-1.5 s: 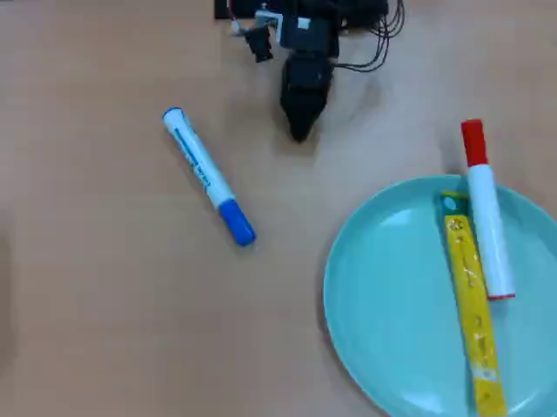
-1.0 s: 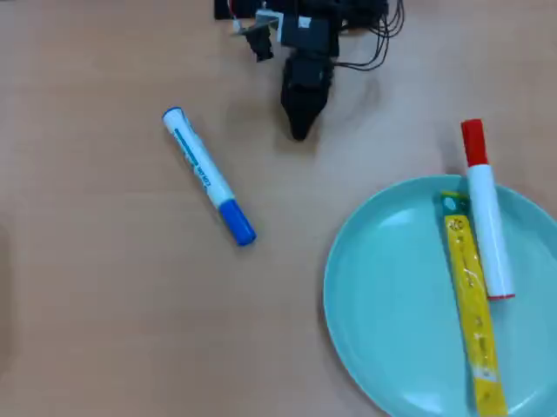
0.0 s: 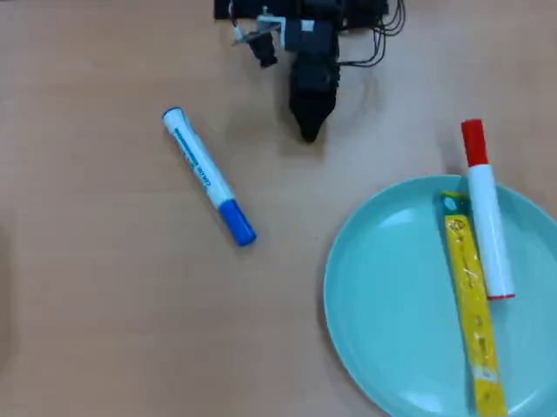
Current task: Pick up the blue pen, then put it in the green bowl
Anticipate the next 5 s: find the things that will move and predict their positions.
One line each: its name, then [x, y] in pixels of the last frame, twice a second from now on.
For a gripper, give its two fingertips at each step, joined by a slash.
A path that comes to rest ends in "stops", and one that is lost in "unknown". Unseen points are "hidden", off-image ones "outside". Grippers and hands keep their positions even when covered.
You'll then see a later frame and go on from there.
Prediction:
black robot gripper: [310, 142]/[310, 138] [321, 118]/[320, 114] [332, 94]/[331, 90] [280, 77]/[296, 72] [221, 124]/[252, 105] [166, 155]/[235, 118] [172, 165]/[240, 133] [177, 175]/[245, 147] [183, 184]/[250, 162] [184, 184]/[231, 169] [193, 185]/[225, 171]

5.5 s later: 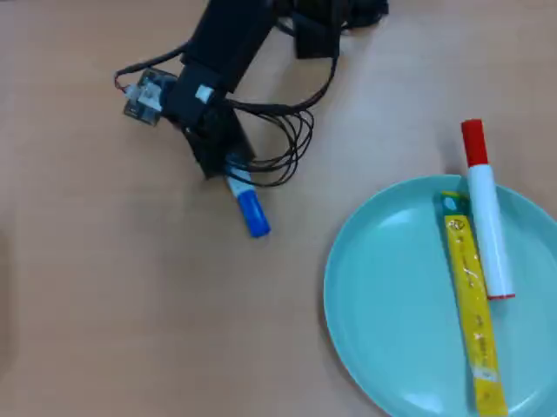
white marker with blue cap: [231, 164] [233, 126] [267, 104] [331, 123] [377, 170] [424, 216] [470, 262] [475, 303] [483, 368] [483, 378] [483, 380]
long yellow packet: [472, 306] [472, 306] [472, 306] [472, 306] [472, 306] [472, 306] [472, 306] [472, 306] [472, 307] [465, 306] [451, 306]
white marker with red cap: [486, 210] [486, 210] [486, 210] [486, 210] [486, 210] [486, 210] [486, 210] [486, 210] [484, 211] [476, 215] [464, 221]
black robot gripper: [211, 177]/[240, 162] [211, 136]/[242, 119] [245, 116]/[267, 101] [315, 140]/[317, 122] [367, 188]/[366, 169] [418, 235]/[415, 215] [470, 283]/[465, 262] [473, 294]/[462, 260] [479, 303]/[459, 254] [457, 256]/[443, 221] [415, 156]/[410, 141]

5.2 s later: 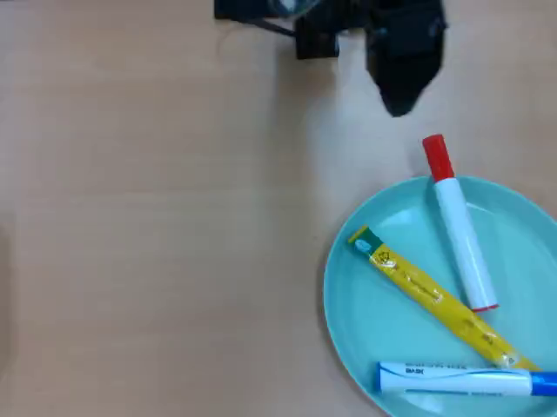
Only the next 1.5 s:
black robot gripper: [399, 116]/[397, 109] [338, 116]/[338, 112] [309, 123]/[309, 120] [299, 134]/[299, 131]

